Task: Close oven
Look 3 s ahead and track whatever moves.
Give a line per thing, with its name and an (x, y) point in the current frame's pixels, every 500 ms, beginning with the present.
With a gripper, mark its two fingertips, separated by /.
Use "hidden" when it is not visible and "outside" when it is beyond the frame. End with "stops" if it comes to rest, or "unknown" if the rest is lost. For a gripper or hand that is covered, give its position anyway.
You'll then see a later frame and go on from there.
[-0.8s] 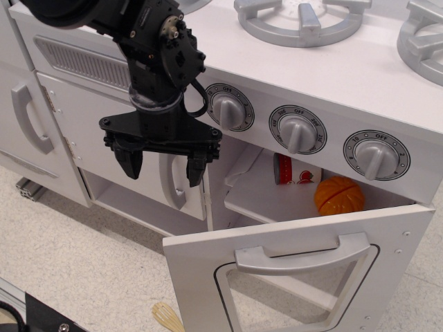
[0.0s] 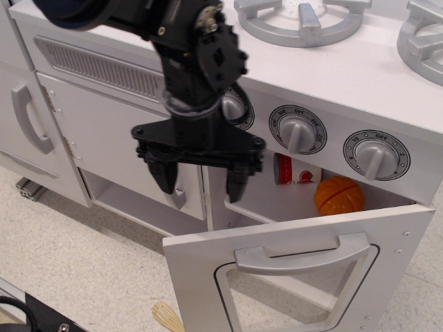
white oven door with window and gray handle: (290, 289) (290, 289) (290, 289) (289, 272) (294, 250) (298, 238) (300, 234)
black robot gripper: (168, 193)/(234, 202) (204, 266)/(273, 276) (215, 315)/(280, 330) (214, 284)/(274, 295) (216, 252)/(273, 258) (218, 234)/(273, 238) (215, 228)/(271, 232)

